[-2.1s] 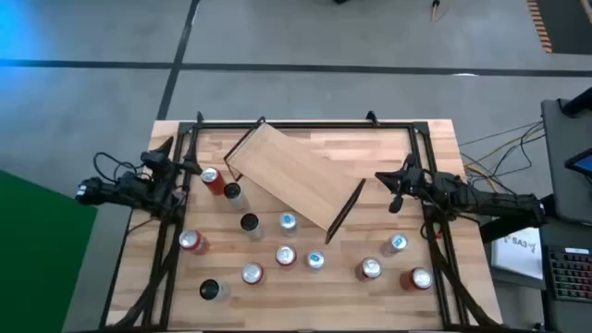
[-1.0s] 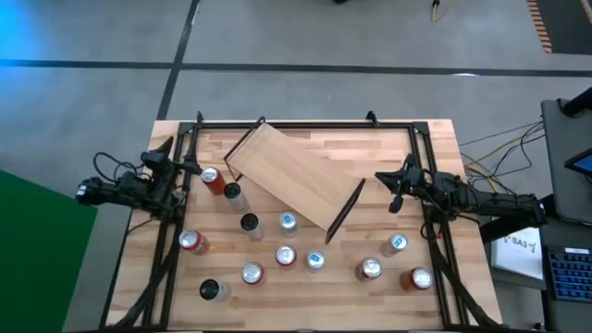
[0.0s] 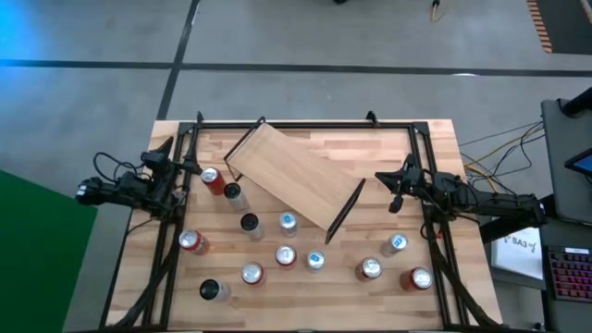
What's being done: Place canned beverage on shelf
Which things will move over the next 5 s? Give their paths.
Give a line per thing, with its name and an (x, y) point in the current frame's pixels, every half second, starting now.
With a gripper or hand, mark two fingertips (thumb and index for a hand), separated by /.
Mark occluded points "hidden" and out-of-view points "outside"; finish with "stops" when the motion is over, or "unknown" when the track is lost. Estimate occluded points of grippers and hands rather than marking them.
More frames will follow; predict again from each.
robot's left gripper: (174, 138)/(195, 142) (174, 138)/(195, 142) (194, 139)/(199, 151) (218, 146)/(222, 167) (220, 166)/(231, 182) (215, 167)/(225, 186) (223, 171)/(234, 191) (224, 177)/(235, 197) stops
robot's right gripper: (372, 177)/(372, 177) (372, 177)/(372, 177) (377, 164)/(377, 164) (385, 155)/(385, 155) (388, 153)/(388, 153) (381, 155)/(381, 155) stops

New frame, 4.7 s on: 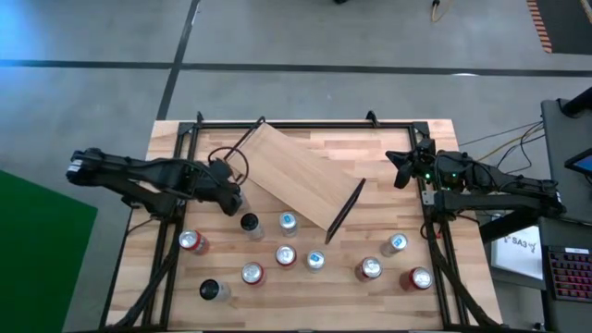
silver can with black top: (236, 196) hidden hidden hidden hidden hidden hidden (233, 184) (245, 181) (258, 179) (271, 177)
robot's left gripper: (223, 181)/(239, 196) (223, 180)/(239, 196) (224, 181)/(240, 197) (224, 183)/(240, 198) (226, 185)/(237, 196) (224, 184)/(235, 195) (218, 180)/(229, 190) (212, 168)/(222, 180) (224, 163)/(232, 178) (251, 163)/(249, 182) (274, 161)/(267, 178)

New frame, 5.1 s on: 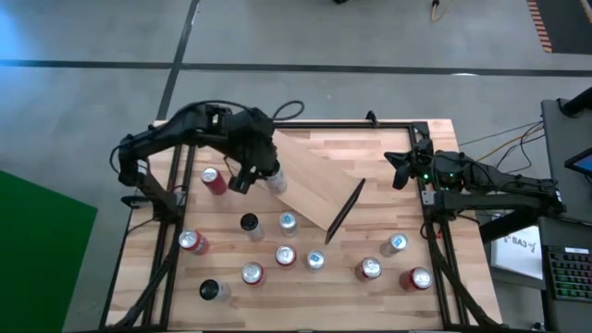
robot's left gripper: (273, 158)/(266, 175) (280, 160)/(272, 175) (281, 160)/(273, 177) (280, 153)/(272, 173) (279, 136)/(274, 159) (287, 156)/(289, 164) (288, 199)/(288, 199) (275, 206)/(275, 206) (275, 191)/(275, 191) (276, 185)/(276, 185) (276, 179)/(276, 179)

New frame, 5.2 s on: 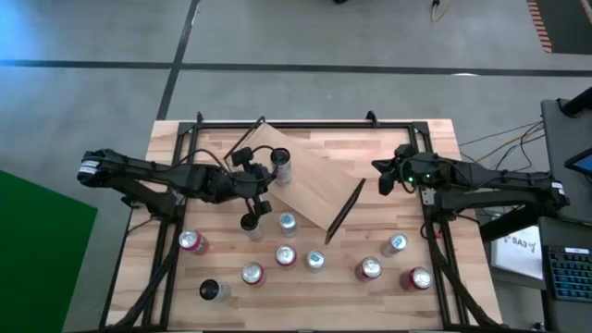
silver can with black top: (281, 167) (282, 163) (282, 163) (282, 163) (282, 163) (282, 163) (282, 162) (282, 160) (281, 158) (282, 155) (284, 151)
robot's left gripper: (275, 175)/(275, 175) (273, 169)/(273, 169) (276, 181)/(276, 181) (279, 183)/(279, 183) (282, 181)/(282, 181) (284, 176)/(284, 176) (285, 176)/(285, 176) (285, 170)/(285, 170) (276, 172)/(276, 172) (279, 166)/(279, 166) (278, 162)/(278, 162)

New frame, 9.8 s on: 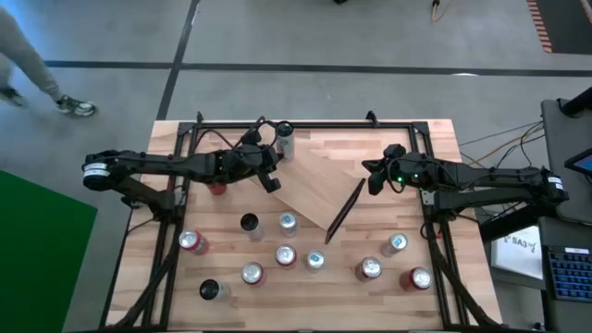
human hand: outside outside (107, 5)/(102, 14) outside outside outside outside (399, 17)/(393, 23) (453, 16)/(446, 22) outside outside
robot's left gripper: (283, 155)/(283, 155) (283, 155)/(283, 155) (283, 154)/(283, 154) (283, 154)/(283, 154) (280, 171)/(280, 171) (262, 193)/(262, 193) (255, 208)/(255, 208) (255, 207)/(255, 207) (255, 205)/(255, 205) (254, 200)/(254, 200) (255, 198)/(255, 198)
robot's right gripper: (361, 163)/(361, 163) (361, 163)/(361, 163) (361, 163)/(361, 163) (361, 163)/(361, 163) (356, 165)/(356, 165) (343, 186)/(343, 186) (333, 198)/(333, 198) (346, 221)/(346, 221) (398, 241)/(398, 241) (404, 231)/(404, 231) (407, 234)/(407, 234)

